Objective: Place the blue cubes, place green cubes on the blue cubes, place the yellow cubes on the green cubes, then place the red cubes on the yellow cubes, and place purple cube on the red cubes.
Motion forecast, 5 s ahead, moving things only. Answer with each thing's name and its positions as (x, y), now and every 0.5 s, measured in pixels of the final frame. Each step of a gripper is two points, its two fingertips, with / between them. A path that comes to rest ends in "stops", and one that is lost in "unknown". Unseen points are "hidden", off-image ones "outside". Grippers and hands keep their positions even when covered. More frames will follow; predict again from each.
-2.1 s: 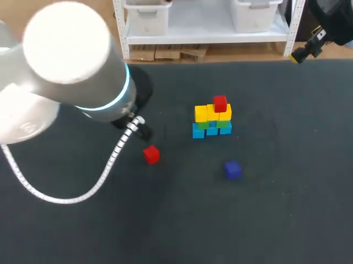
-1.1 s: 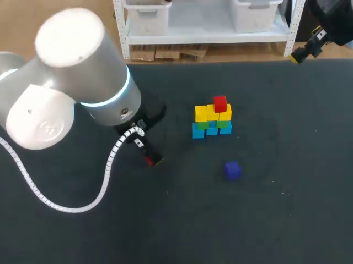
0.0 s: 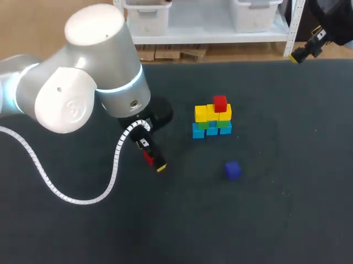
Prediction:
red cube: (151, 155) (153, 157) (157, 146) (162, 127) (170, 112) (184, 110) (196, 107) (203, 104) (206, 103) stops
robot's left gripper: (144, 147)/(160, 168) (145, 151)/(157, 165) (151, 146)/(156, 154) (151, 119)/(154, 127) (168, 104)/(168, 113) (182, 108)/(181, 116) (196, 103)/(195, 110) (203, 97)/(202, 104) (205, 98)/(204, 105) stops

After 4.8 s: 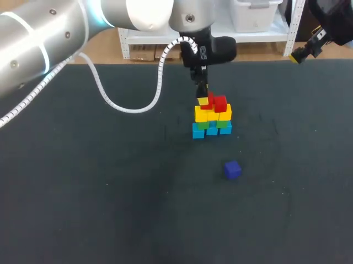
robot's left gripper: (204, 95)/(204, 102) (205, 95)/(205, 102) (203, 96)/(204, 103) (204, 98)/(205, 106) (204, 99)/(205, 106) (204, 99)/(206, 107) (205, 98)/(206, 107) (206, 98)/(207, 106) (207, 98)/(208, 106) (206, 97)/(207, 105) (205, 91)/(207, 110)

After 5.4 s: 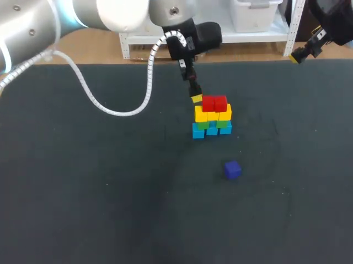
robot's left gripper: (191, 77)/(197, 99) (172, 55)/(186, 79) (121, 34)/(147, 55) (80, 37)/(112, 53) (53, 20)/(90, 31) (56, 27)/(92, 34) stops
robot's right gripper: (293, 58)/(316, 36) (293, 58)/(316, 36) (293, 58)/(316, 36) (293, 58)/(316, 36) (293, 58)/(316, 36) (293, 58)/(316, 36) (294, 59)/(316, 37) (277, 76)/(290, 49) (273, 115)/(275, 82) (270, 161)/(259, 126) (252, 179)/(235, 148)

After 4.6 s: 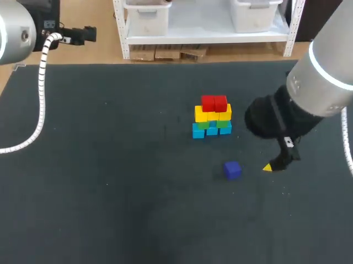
purple cube: (232, 169) (232, 169) (232, 169) (232, 169) (234, 171) (237, 144) (240, 111) (228, 93) (221, 89) (216, 89) (215, 92)
robot's right gripper: (267, 166)/(254, 131) (252, 181)/(234, 151) (246, 183)/(228, 156) (240, 179)/(229, 162) (239, 177)/(233, 167) (244, 161)/(237, 152) (244, 121)/(239, 111) (227, 96)/(223, 87) (224, 92)/(222, 84) (219, 93)/(217, 86) (218, 95)/(216, 88)

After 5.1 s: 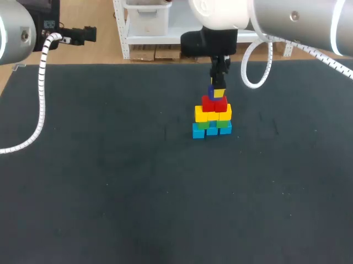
robot's right gripper: (218, 96)/(216, 89) (218, 98)/(216, 91) (218, 99)/(216, 92) (217, 99)/(215, 93) (219, 104)/(215, 89) (219, 100)/(216, 90) (218, 98)/(216, 91) (218, 98)/(217, 91) (219, 99)/(217, 89) (220, 104)/(216, 84) (229, 91)/(227, 71)

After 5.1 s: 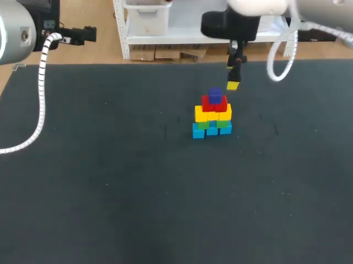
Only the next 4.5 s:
robot's right gripper: (232, 88)/(232, 67) (257, 68)/(264, 46) (273, 58)/(284, 32) (288, 41)/(307, 13) (284, 44)/(304, 16) stops

